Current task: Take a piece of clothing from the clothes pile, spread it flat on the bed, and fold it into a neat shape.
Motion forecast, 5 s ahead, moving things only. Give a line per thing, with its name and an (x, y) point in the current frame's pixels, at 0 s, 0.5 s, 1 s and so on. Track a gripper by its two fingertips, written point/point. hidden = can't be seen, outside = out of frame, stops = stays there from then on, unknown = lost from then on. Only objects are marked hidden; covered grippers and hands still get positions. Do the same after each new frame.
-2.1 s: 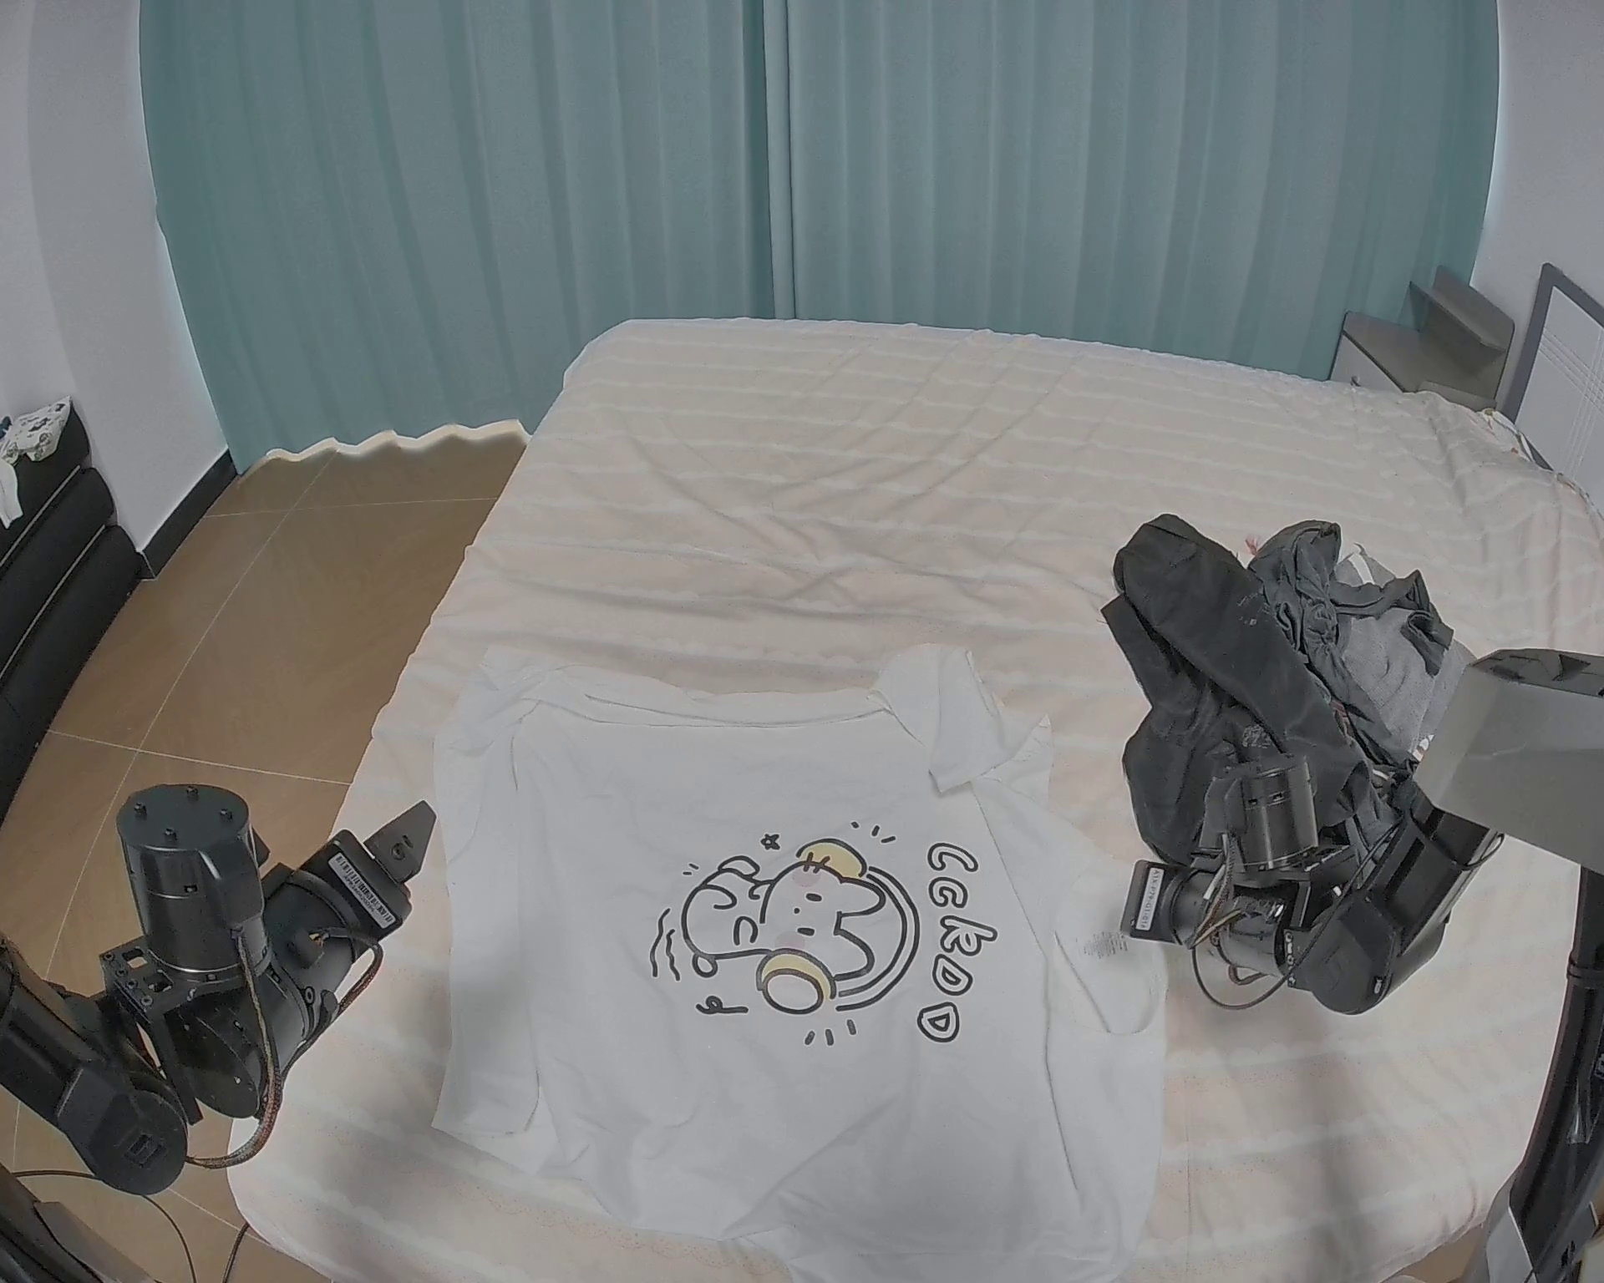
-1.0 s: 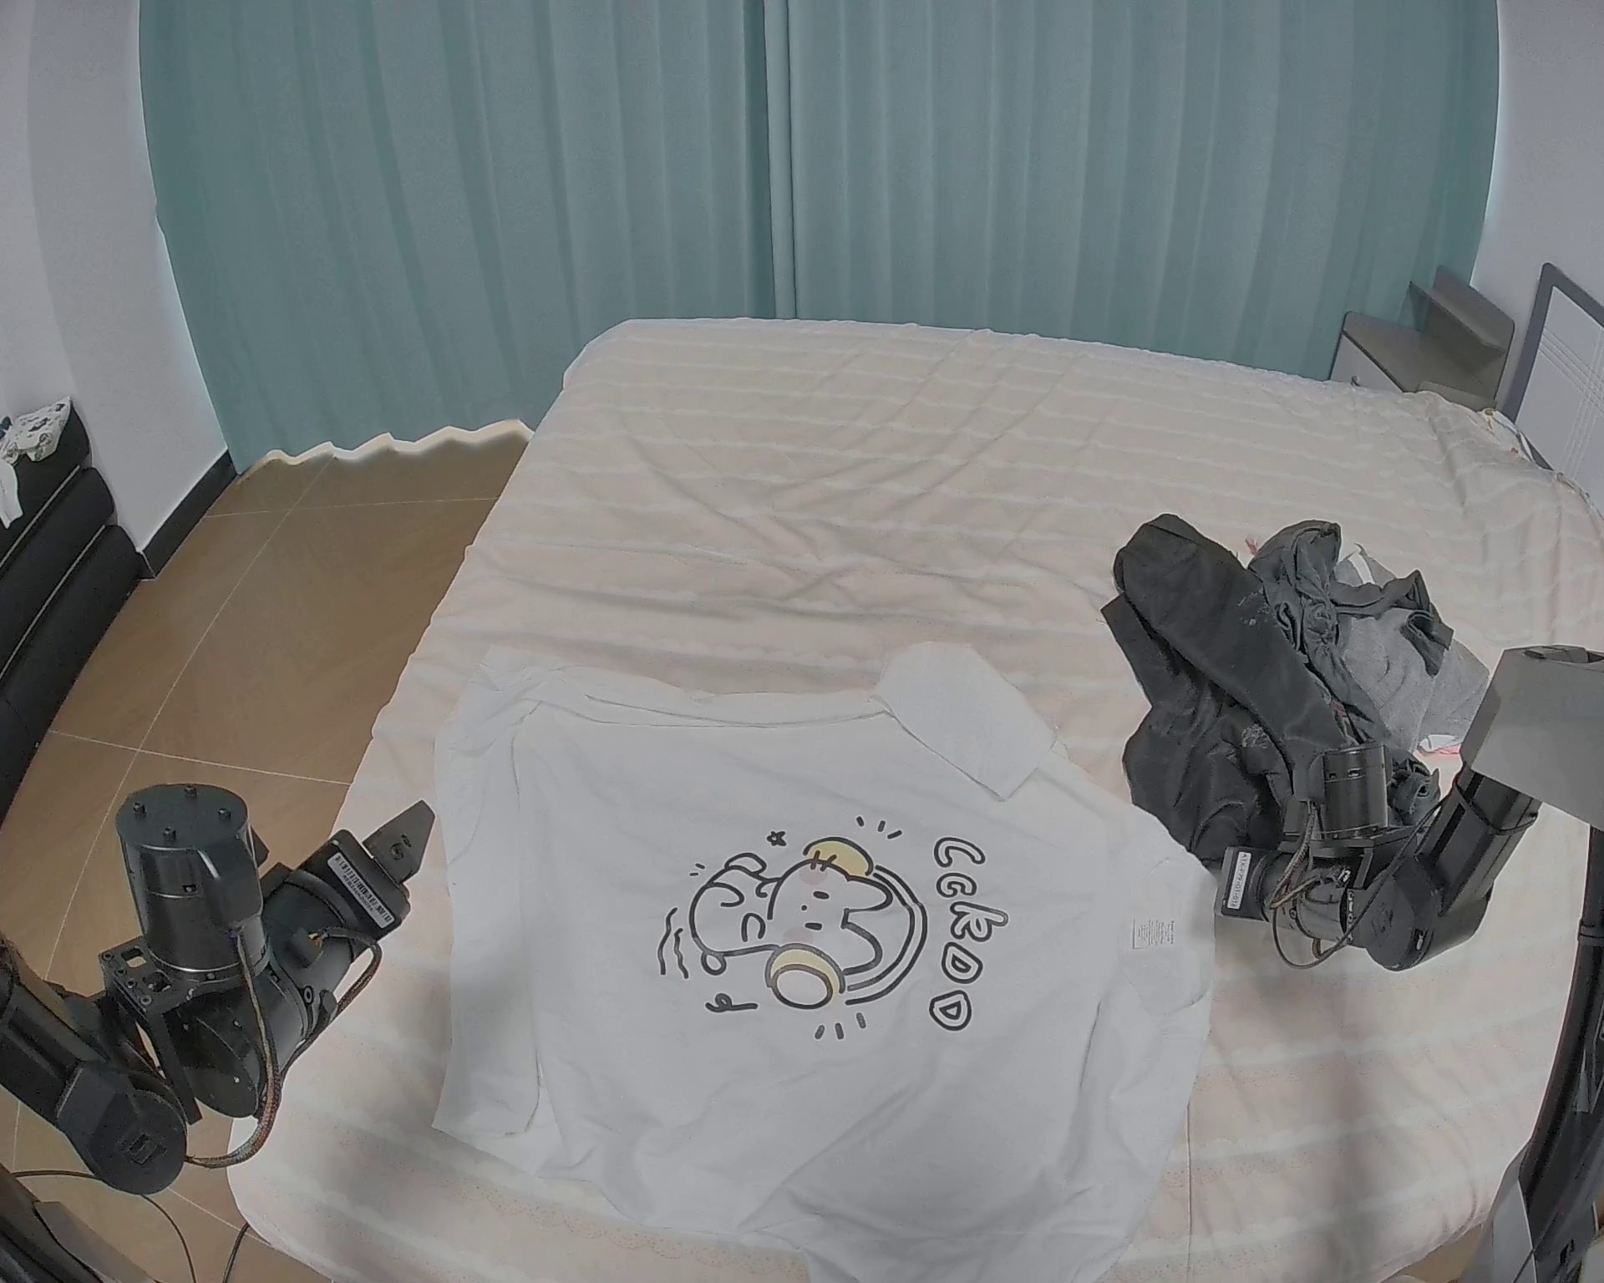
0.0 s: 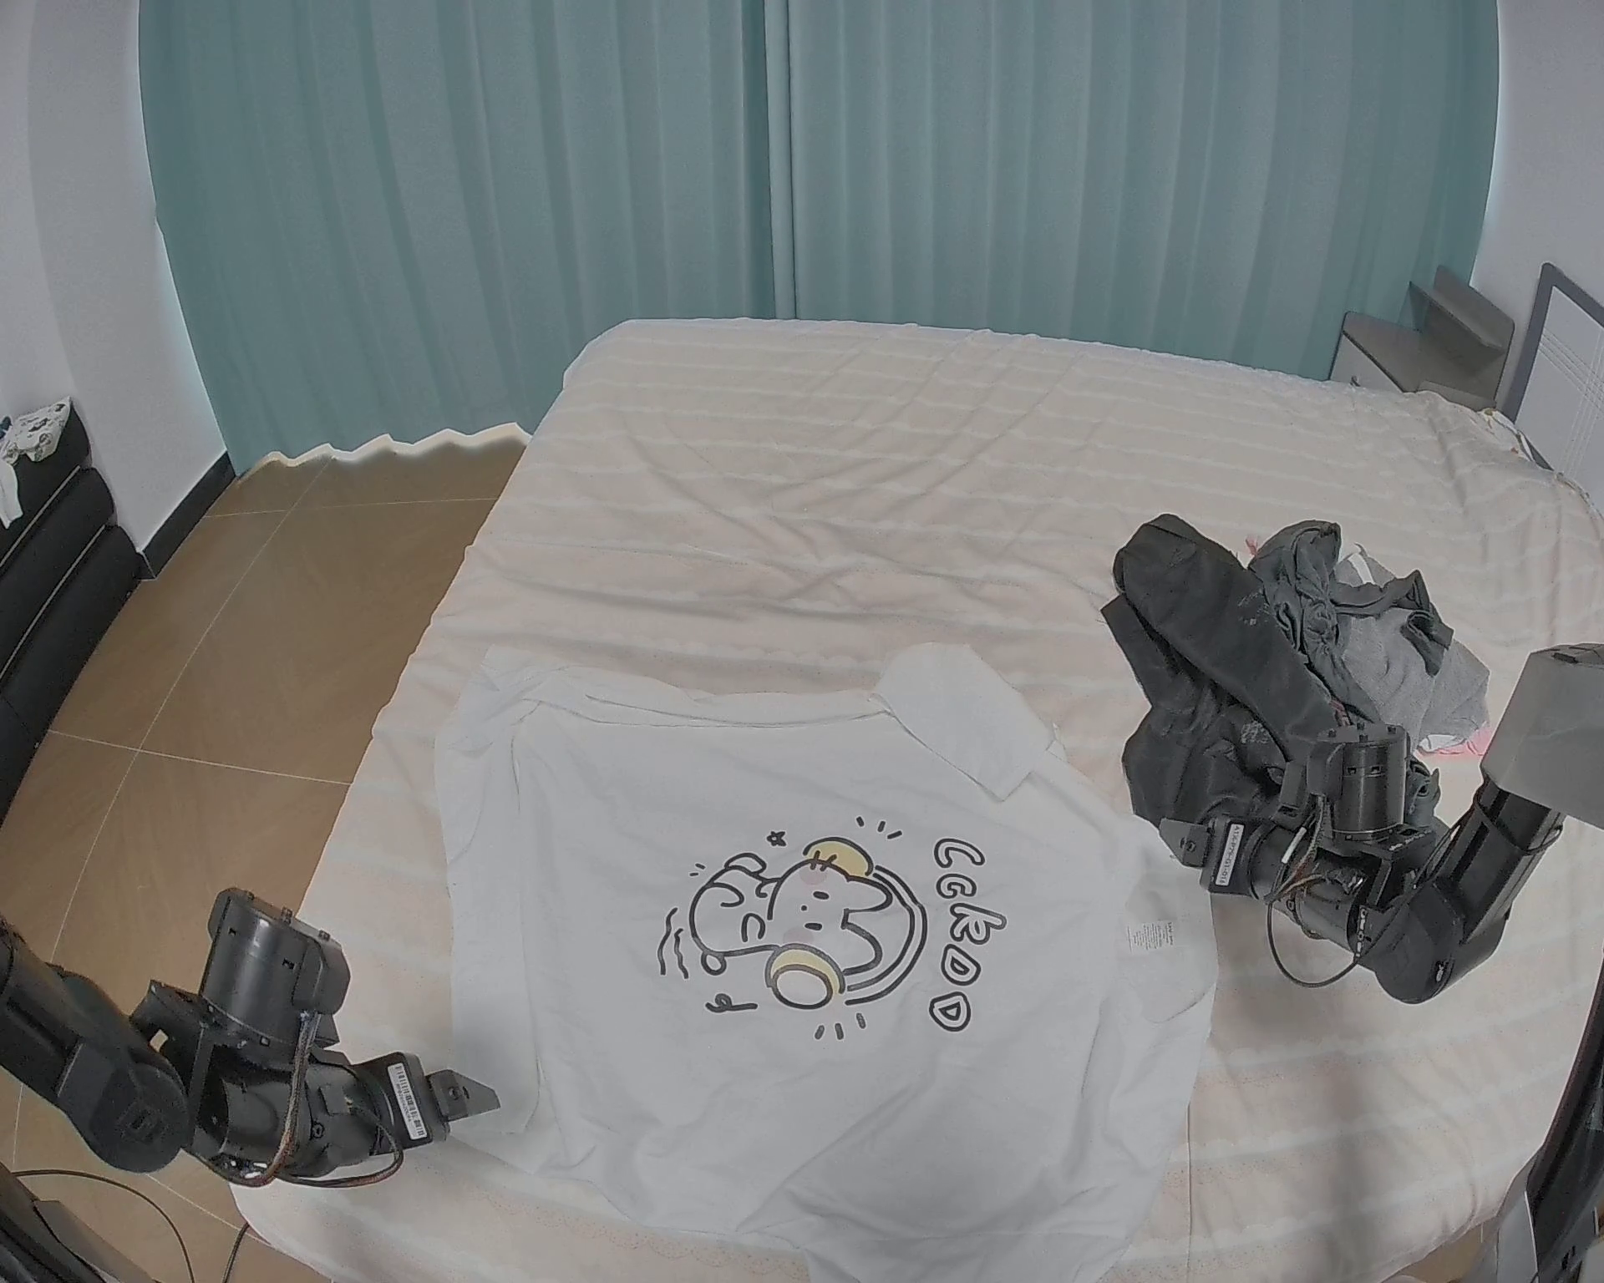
white cartoon-print T-shirt: (817, 967) (817, 967) (817, 967) (817, 967) (817, 967) (815, 968) (803, 970) (793, 970) (783, 970) stops
robot's left gripper: (376, 1132)/(489, 1100) (406, 1131)/(514, 1081) (406, 1118)/(517, 1075) (430, 1124)/(540, 1083) (480, 1112)/(486, 1110) (419, 1077)/(425, 1075) (317, 1039)/(323, 1038) (266, 1055)/(271, 1053) (244, 1069)/(249, 1068) (218, 1086)/(269, 1078) (199, 1060)/(299, 1034)
robot's right gripper: (1167, 814)/(1263, 827) (1154, 820)/(1252, 831) (1148, 822)/(1247, 832) (1148, 822)/(1247, 832) (1148, 821)/(1247, 832) (1149, 821)/(1247, 831) (1149, 821)/(1248, 831) (1150, 820)/(1248, 830) (1150, 820)/(1249, 830) (1149, 818)/(1247, 829) (1055, 785)/(1147, 820)

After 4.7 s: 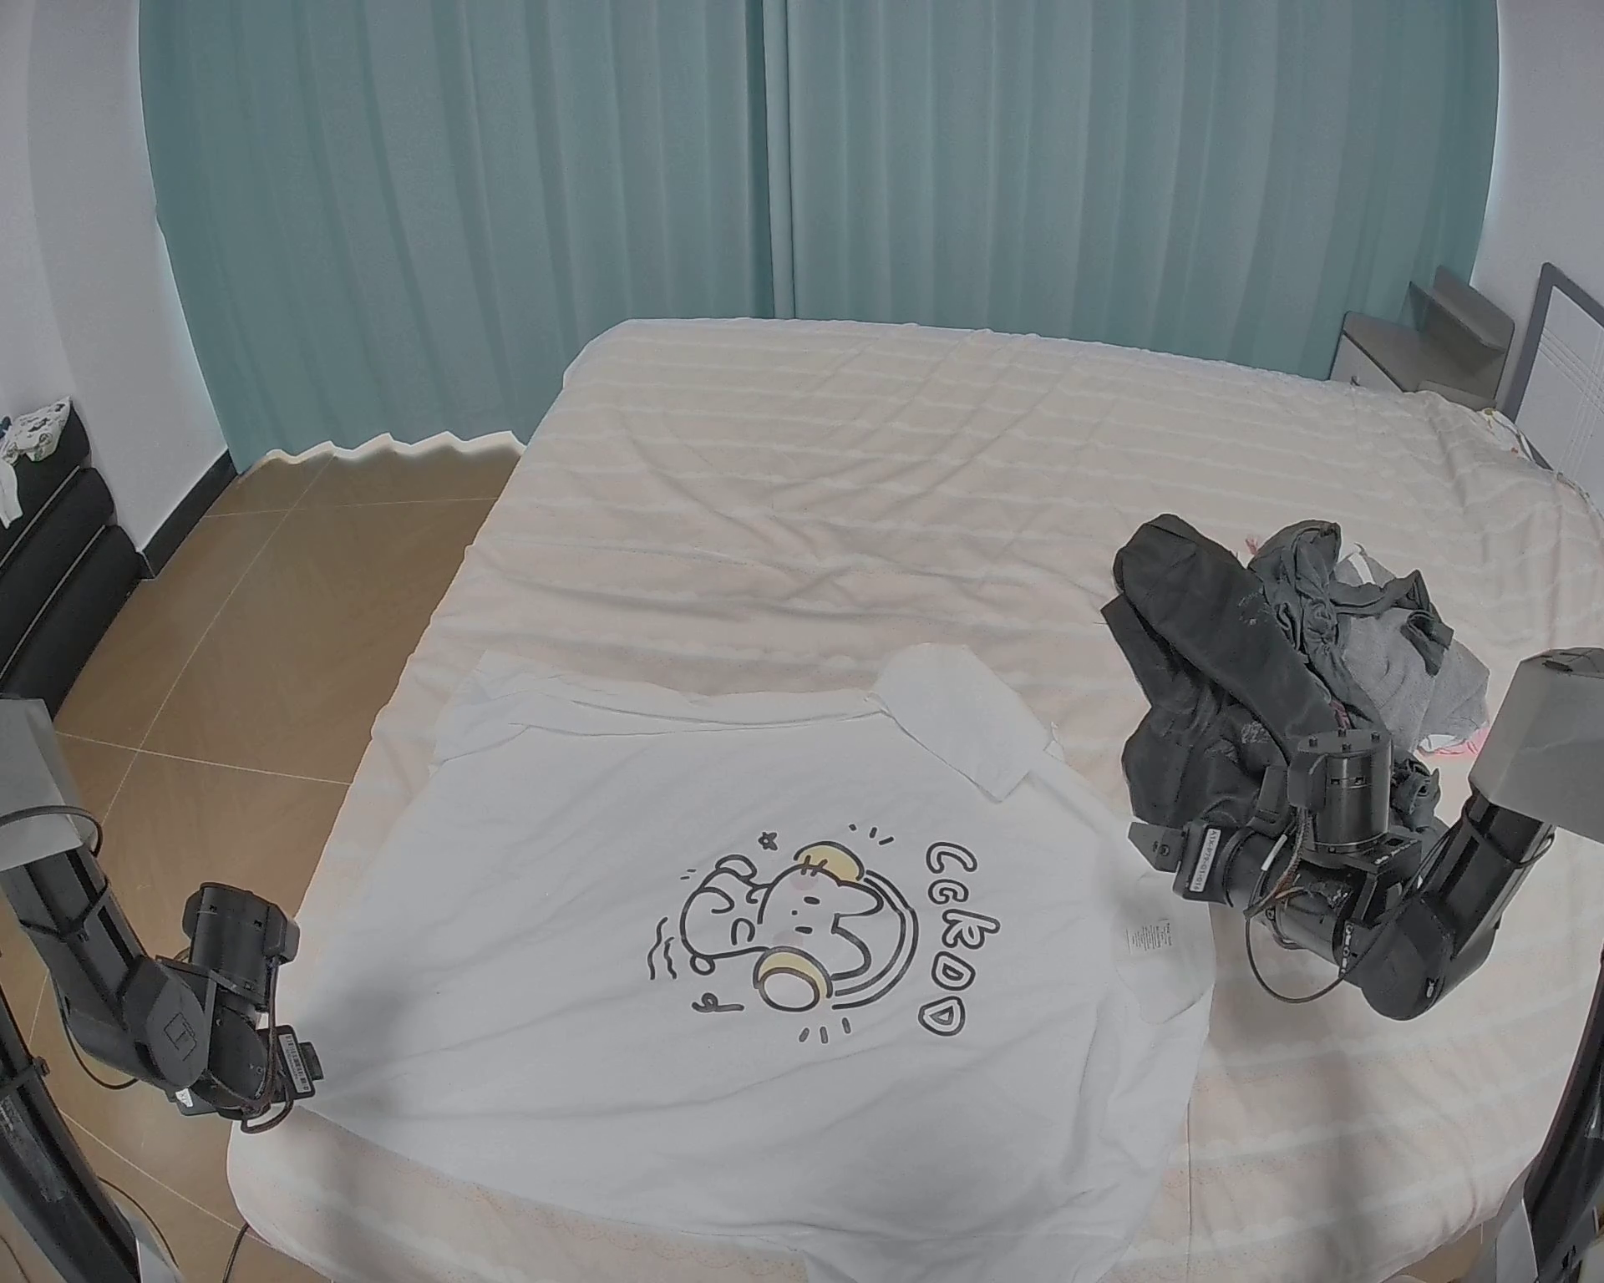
robot's left gripper: (194, 1086)/(294, 1070) (212, 1034)/(311, 1000) (248, 990)/(343, 941) (249, 981)/(344, 931) (248, 980)/(343, 929) (247, 977)/(342, 927) (247, 979)/(342, 929) (247, 980)/(344, 931) (249, 981)/(345, 931) (267, 943)/(354, 880) (278, 845)/(365, 773)
robot's right gripper: (1135, 816)/(1231, 833) (995, 751)/(1088, 799) (912, 743)/(997, 812) (913, 725)/(997, 788) (933, 705)/(1018, 759) (982, 704)/(987, 708) (1015, 648)/(1019, 651) (1086, 647)/(1089, 650) (1079, 616)/(1142, 688) (1105, 529)/(1166, 617) (1112, 501)/(1180, 593)

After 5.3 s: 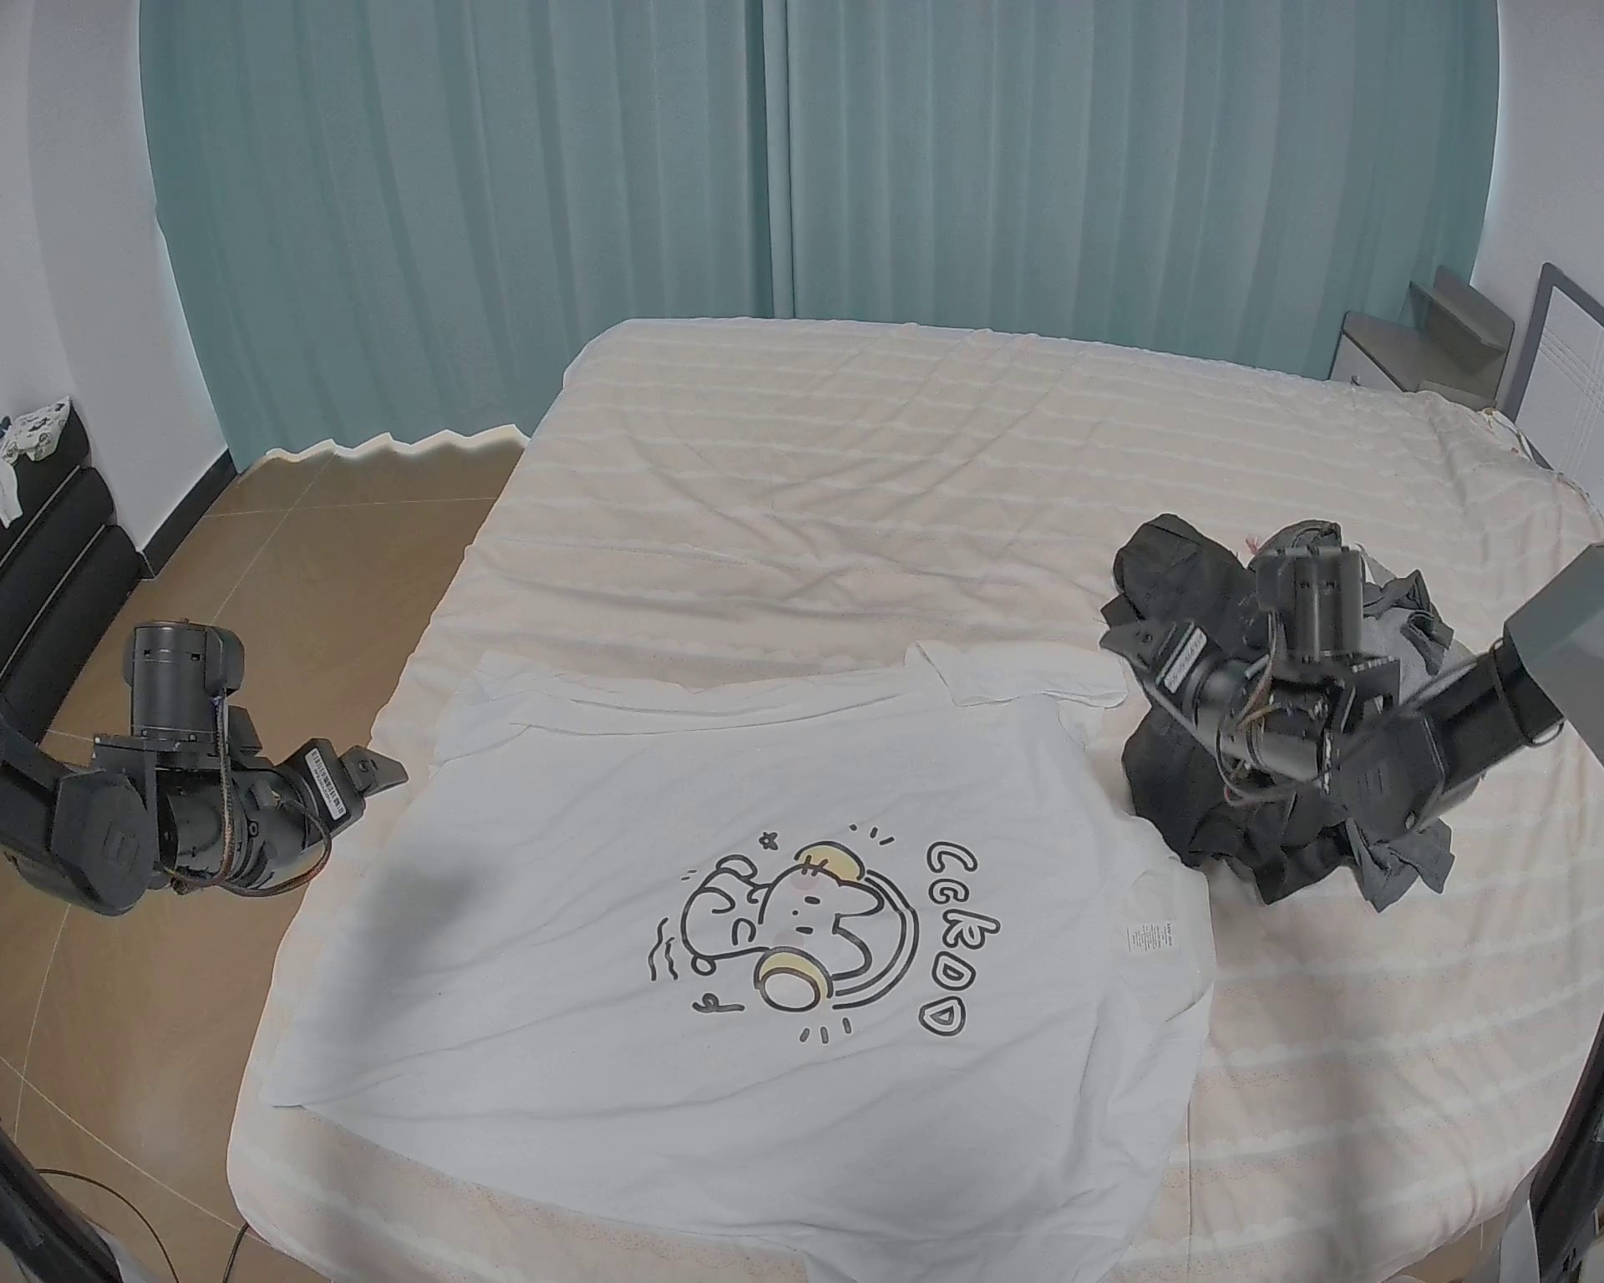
white cartoon-print T-shirt: (785, 965) (785, 965) (785, 965) (785, 965) (785, 965) (785, 965) (785, 967) (782, 974) (779, 992) (779, 1006) (779, 1010)
robot's left gripper: (303, 842)/(391, 775) (346, 844)/(428, 801) (390, 806)/(467, 772) (415, 804)/(486, 775) (446, 802)/(450, 801) (433, 799)/(437, 798) (427, 803)/(431, 801) (396, 817)/(400, 815) (363, 864)/(367, 863) (357, 917)/(364, 915) (307, 925)/(366, 857)
robot's right gripper: (1108, 633)/(1184, 708) (1116, 860)/(1197, 893) (1106, 915)/(1190, 933) (1101, 892)/(1185, 911) (1062, 793)/(1156, 814) (1031, 772)/(1126, 784) (1067, 796)/(1074, 797) (1094, 824)/(1100, 825) (1111, 879)/(1117, 879) (1112, 936)/(1123, 936) (1104, 844)/(1197, 860)

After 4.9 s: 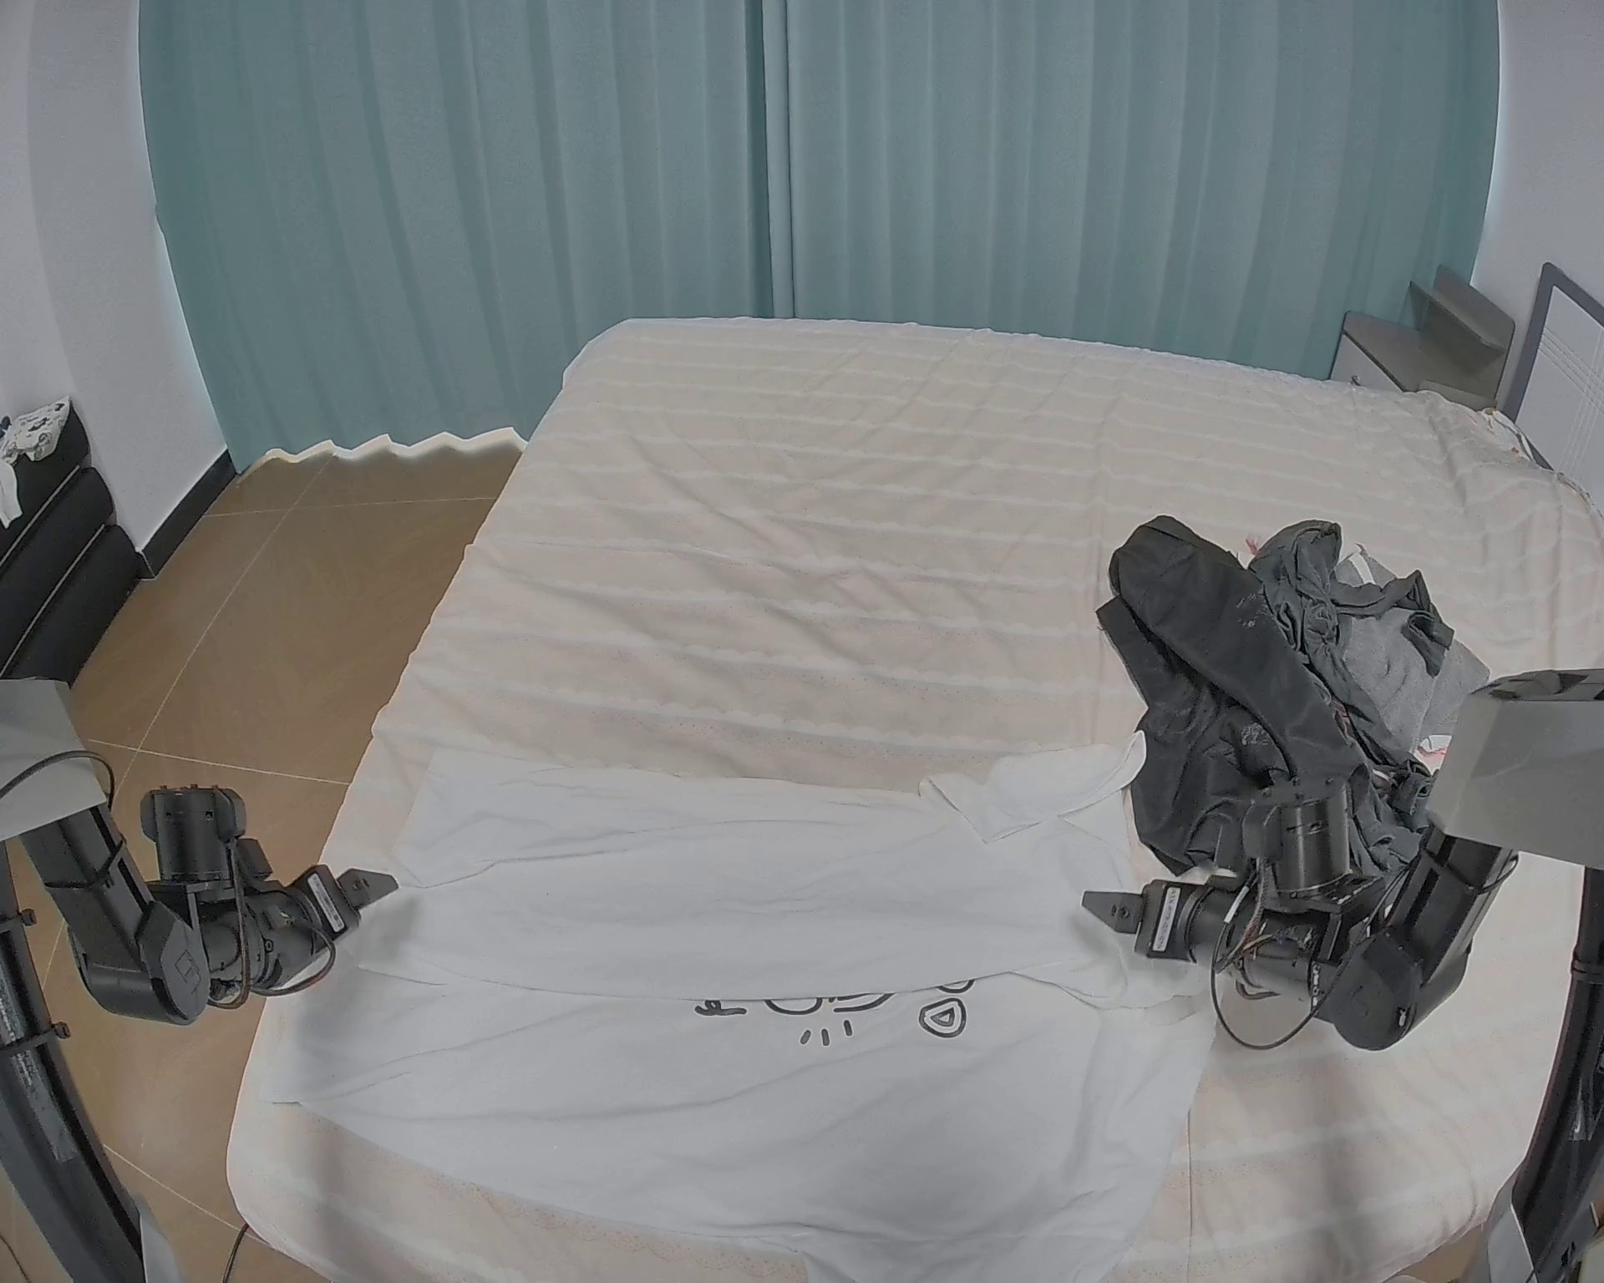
robot's left gripper: (316, 937)/(385, 883) (303, 872)/(329, 774) (300, 894)/(313, 807) (307, 932)/(323, 851) (308, 936)/(325, 855) (309, 938)/(326, 857) (310, 939)/(326, 858) (310, 939)/(327, 859) (310, 939)/(327, 859) (311, 939)/(327, 859) (304, 917)/(332, 839)
robot's right gripper: (1089, 884)/(1184, 896) (1029, 722)/(1124, 759) (932, 708)/(1008, 793) (932, 744)/(1004, 825) (932, 732)/(1002, 812) (922, 610)/(984, 693) (950, 592)/(1017, 671) (983, 689)/(1049, 773) (985, 690)/(1050, 767) (1025, 572)/(1084, 649) (1043, 636)/(1109, 714)

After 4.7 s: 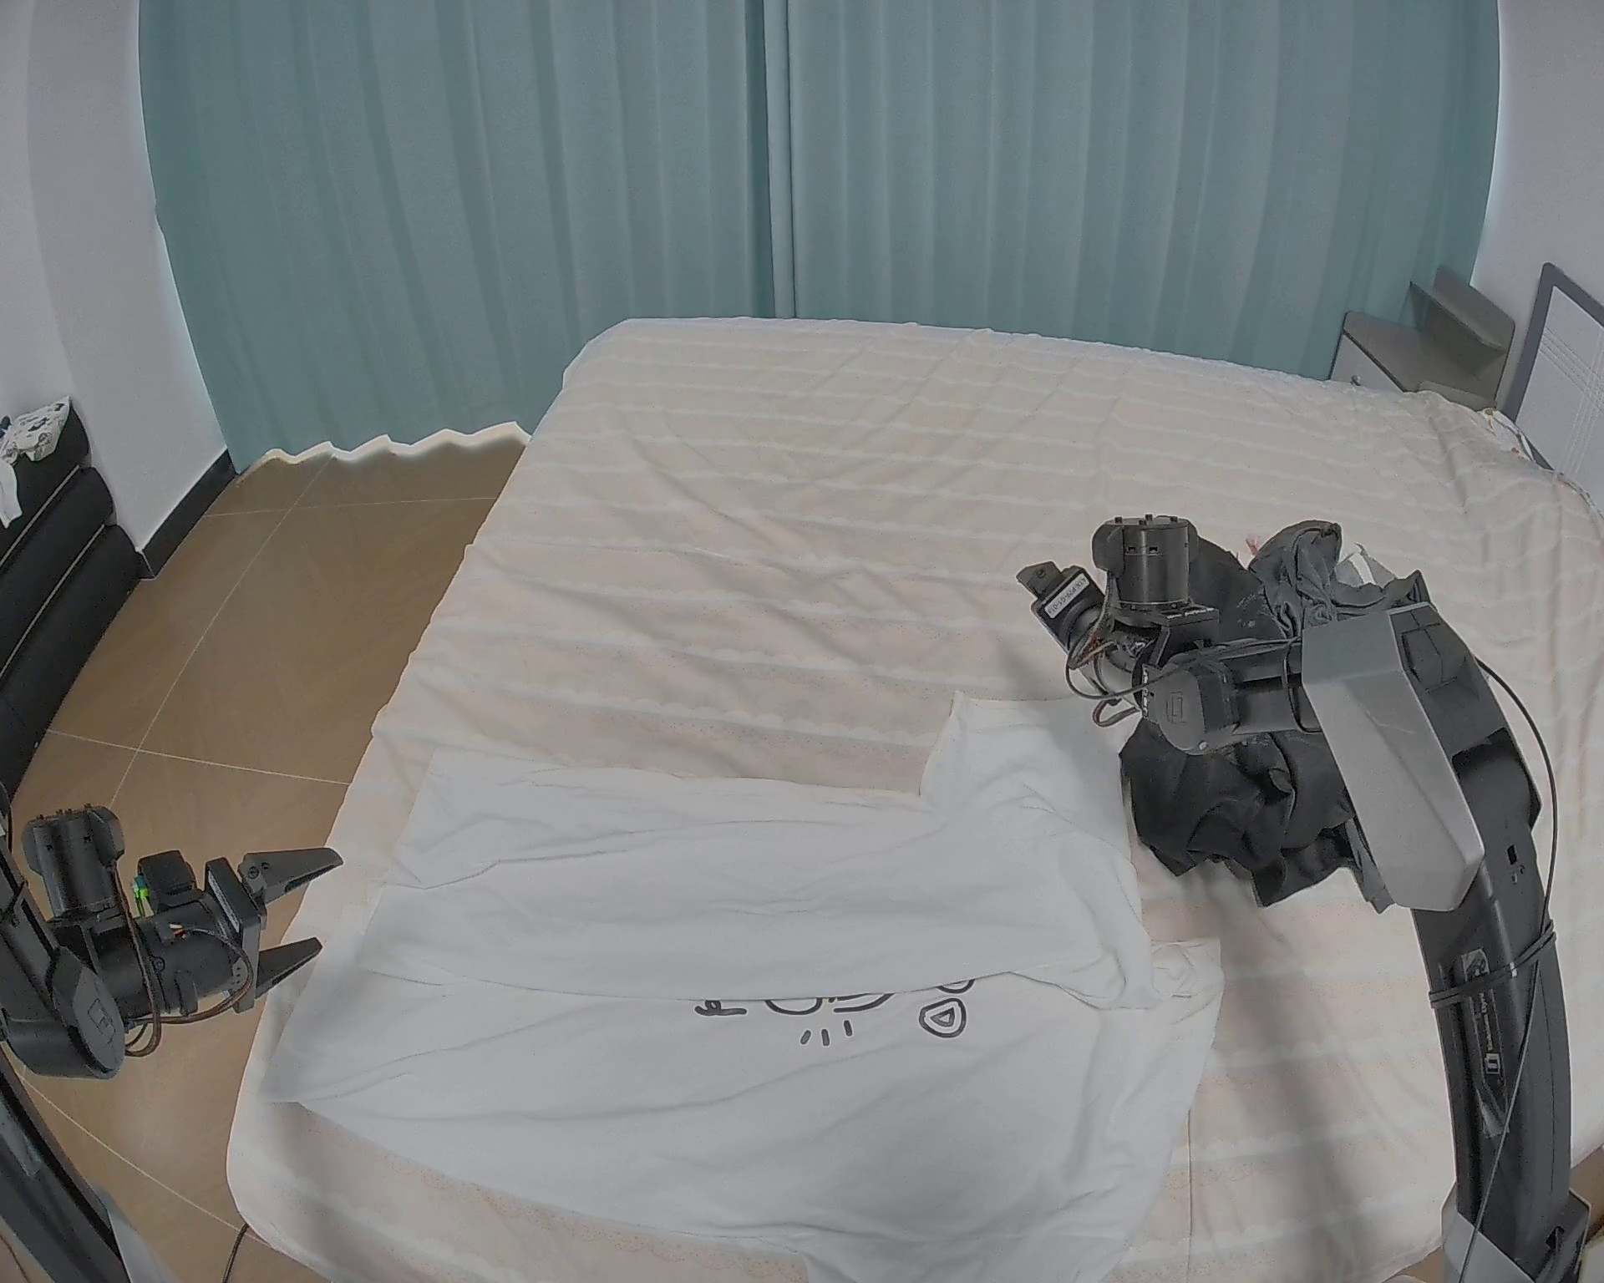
white cartoon-print T-shirt: (785, 1000) (785, 1000) (785, 1000) (785, 1000) (785, 1000) (785, 1000) (781, 996) (778, 992) (774, 973) (768, 944) (763, 915)
robot's left gripper: (311, 939)/(327, 859) (298, 871)/(341, 793) (348, 771)/(414, 705) (405, 783)/(481, 735) (413, 805)/(489, 760) (449, 783)/(452, 781) (433, 750)/(436, 748) (413, 711)/(417, 709) (413, 710)/(416, 708) (397, 677)/(400, 674) (382, 593)/(385, 590)
robot's right gripper: (1028, 567)/(1088, 645) (1065, 669)/(1133, 747) (1097, 719)/(1170, 792) (1111, 786)/(1188, 847) (1119, 804)/(1197, 864) (1098, 782)/(1176, 837) (1055, 738)/(1132, 792) (1037, 729)/(1112, 782) (1056, 761)/(1063, 766) (1078, 682)/(1082, 685) (1079, 569)/(1083, 572)

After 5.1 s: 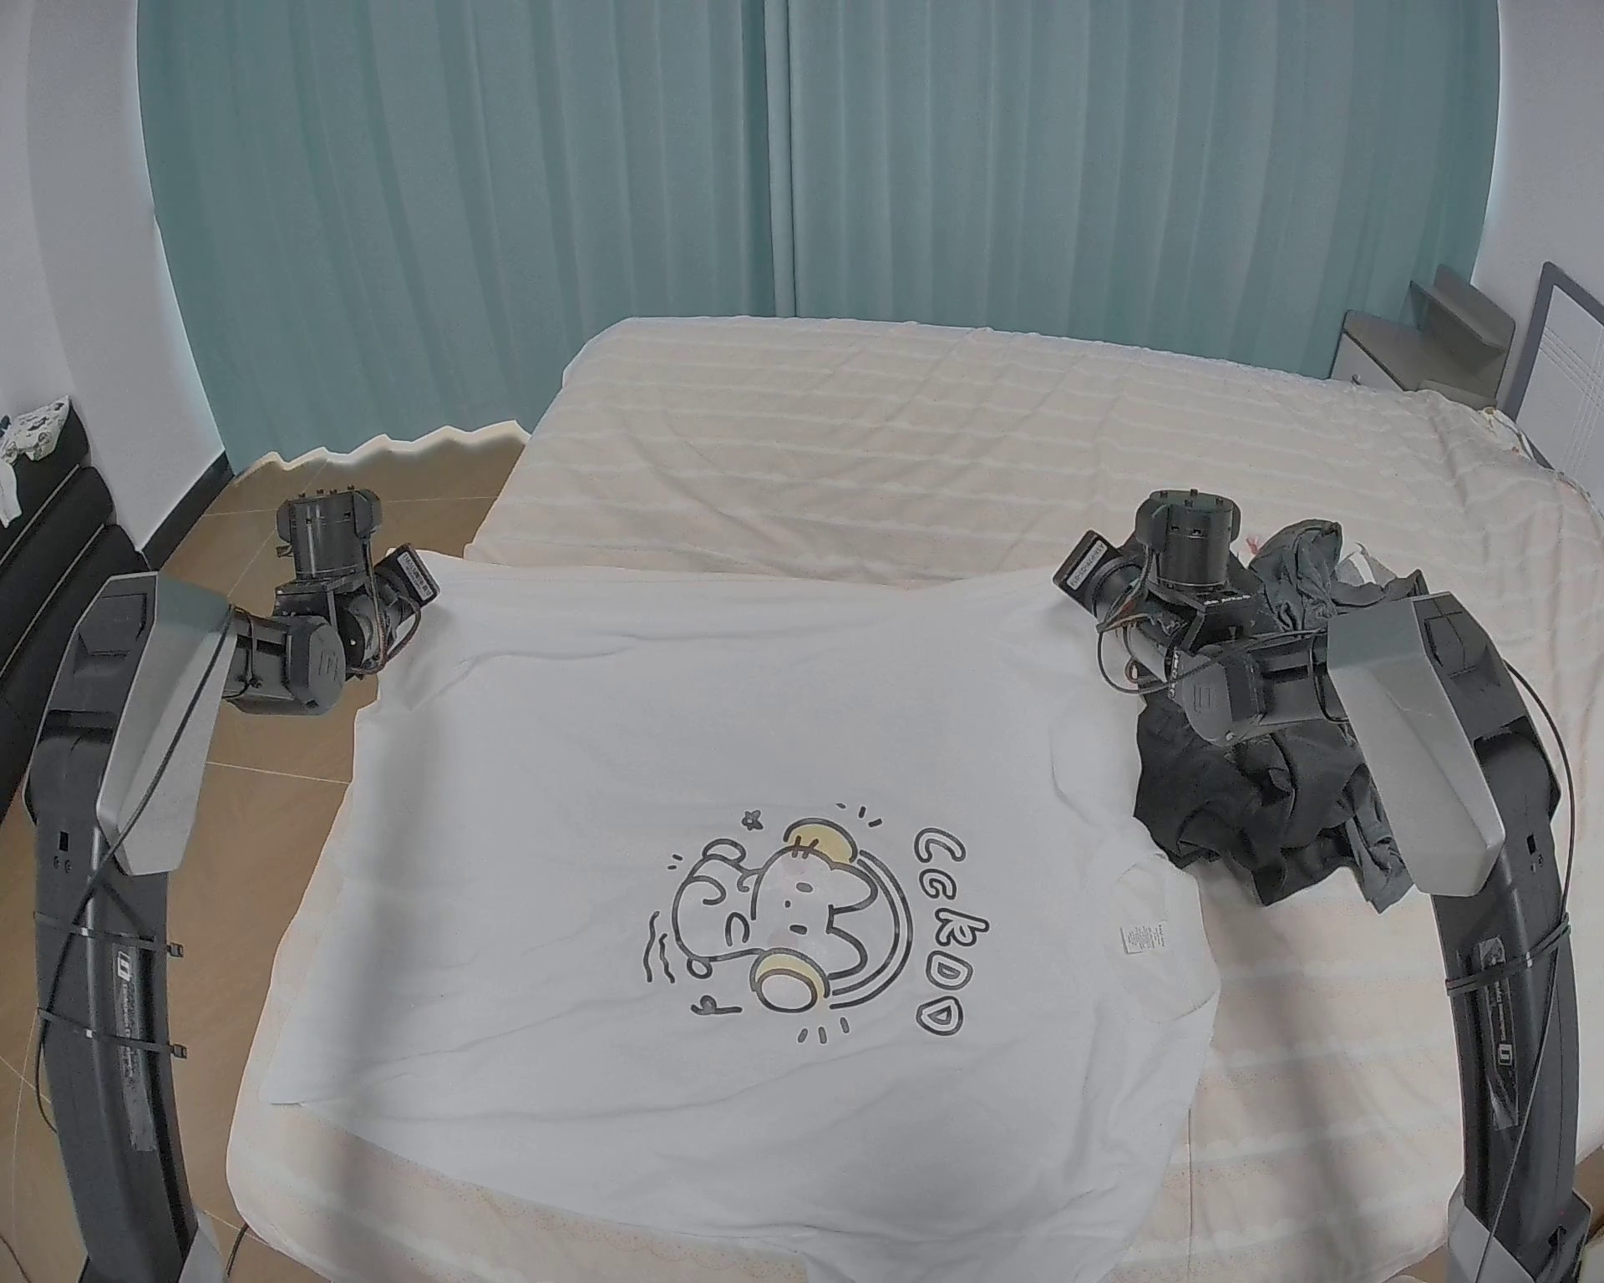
white cartoon-print T-shirt: (762, 910) (768, 927) (774, 945) (776, 947) (774, 938) (772, 930) (772, 873) (772, 817) (772, 794) stops
robot's left gripper: (382, 585)/(386, 583) (403, 672)/(414, 664) (363, 707)/(432, 648) (342, 646)/(408, 570) (320, 733)/(387, 651) (321, 933)/(381, 851) (328, 992)/(383, 913) (338, 1001)/(391, 921) stops
robot's right gripper: (1080, 554)/(1083, 557) (1078, 580)/(1084, 584) (1070, 564)/(1144, 622) (1100, 653)/(1177, 717) (1112, 718)/(1194, 777) (1107, 893)/(1196, 925) (1061, 1027)/(1156, 1033) (1008, 1097)/(1105, 1097) (935, 1099)/(1037, 1091) (914, 1094)/(1018, 1078) (965, 1082)/(970, 1081)

